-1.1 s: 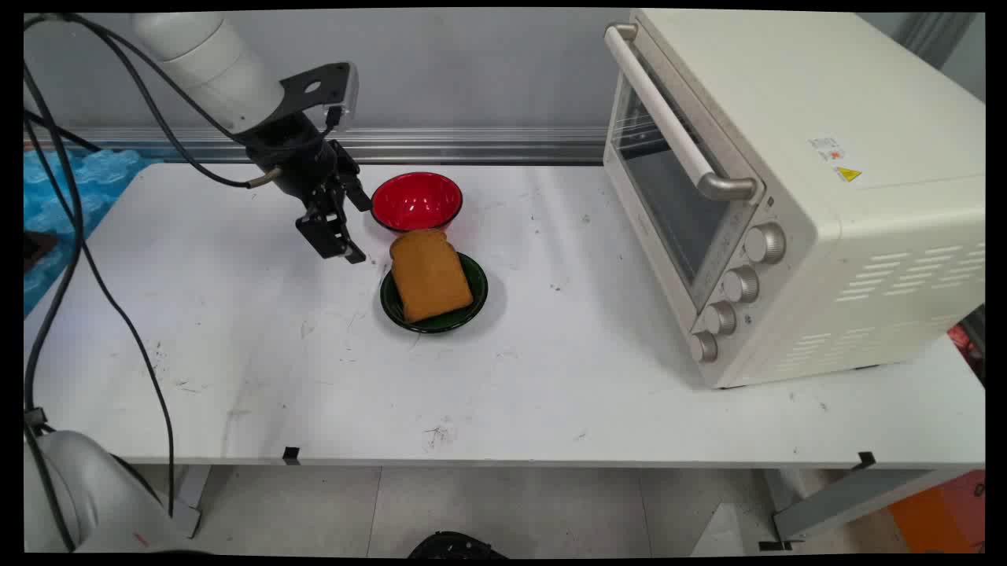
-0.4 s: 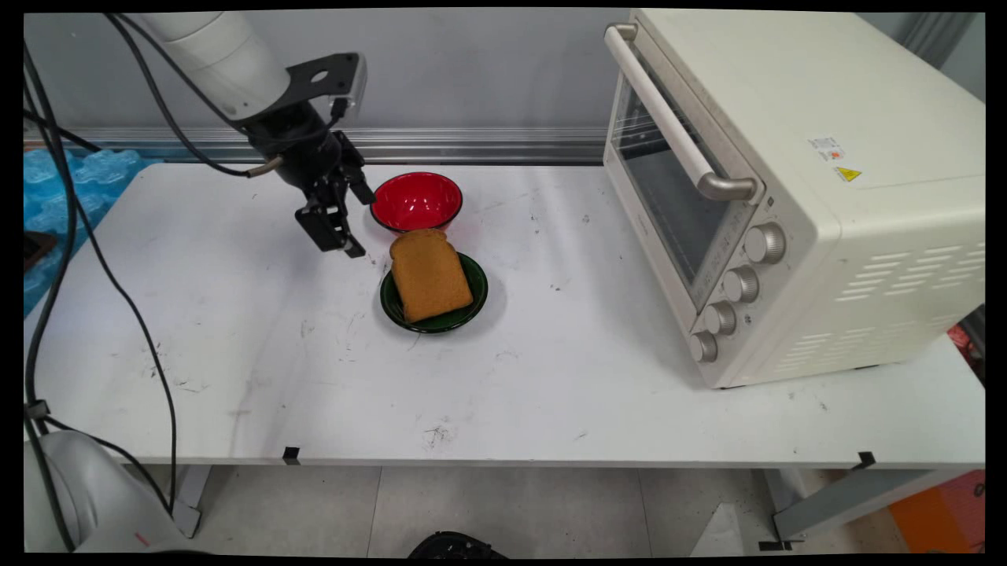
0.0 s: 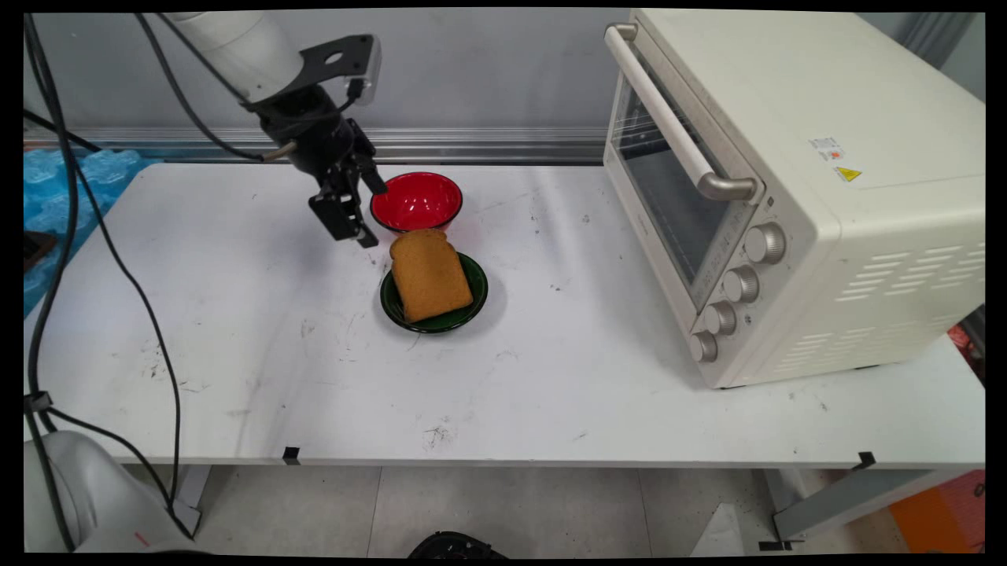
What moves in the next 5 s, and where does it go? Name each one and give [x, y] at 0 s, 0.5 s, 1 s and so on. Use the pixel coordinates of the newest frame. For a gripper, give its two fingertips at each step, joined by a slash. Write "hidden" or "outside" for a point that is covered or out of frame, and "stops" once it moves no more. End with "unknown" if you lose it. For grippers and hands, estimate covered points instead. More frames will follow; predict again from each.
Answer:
black robot gripper: [370, 244]/[382, 190] [415, 221]/[420, 170] [471, 191]/[472, 147] [534, 156]/[531, 123] [575, 126]/[569, 102] [610, 101]/[603, 84] [640, 86]/[633, 72] [667, 79]/[659, 66] [674, 92]/[666, 79] [666, 104]/[658, 91] [643, 124]/[635, 111]

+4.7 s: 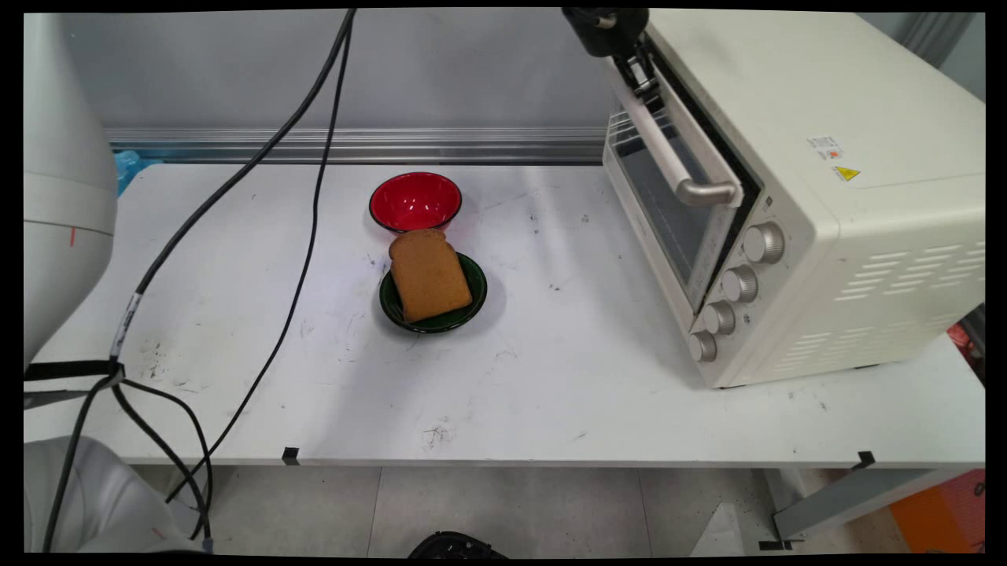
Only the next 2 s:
toaster oven door: [664, 168] [645, 174] [623, 184] [603, 194] [588, 203]
black robot gripper: [656, 107]/[648, 94] [631, 139]/[623, 125] [591, 153]/[585, 138] [554, 166]/[549, 152] [533, 186]/[529, 170]

